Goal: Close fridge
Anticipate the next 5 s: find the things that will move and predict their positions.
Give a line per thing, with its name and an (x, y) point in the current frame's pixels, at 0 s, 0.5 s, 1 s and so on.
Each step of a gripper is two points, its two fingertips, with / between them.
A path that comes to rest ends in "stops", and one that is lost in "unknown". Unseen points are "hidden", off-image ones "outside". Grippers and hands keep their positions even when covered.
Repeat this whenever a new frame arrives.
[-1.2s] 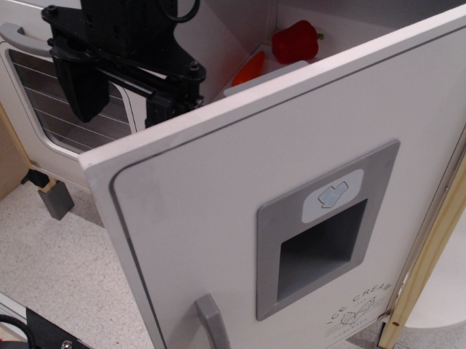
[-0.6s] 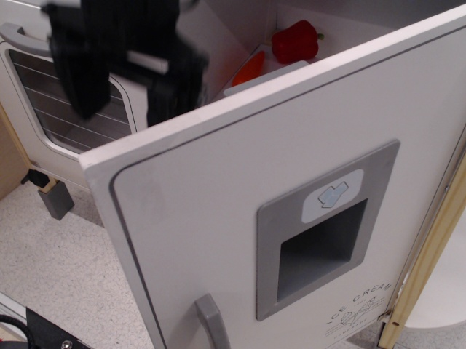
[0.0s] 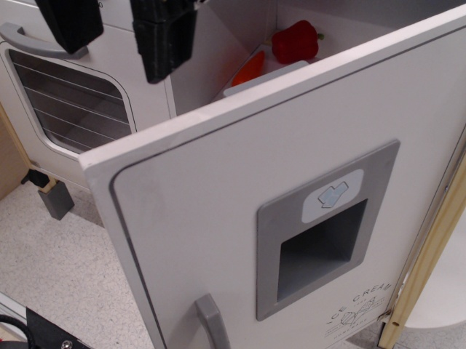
white toy fridge door: (290, 204) (290, 204) (285, 193) (277, 168) (285, 146) (289, 136) (291, 135) (295, 129) (306, 119) (310, 116) (313, 114)
black robot gripper: (72, 53)/(154, 83) (99, 75)/(180, 118) (108, 83)/(187, 140) (91, 41)/(169, 84) (79, 52)/(157, 92) (91, 87)/(166, 120) (120, 139)/(188, 161) (141, 121)/(204, 134) (160, 95)/(221, 104) (169, 81)/(229, 89) (175, 71)/(234, 78)

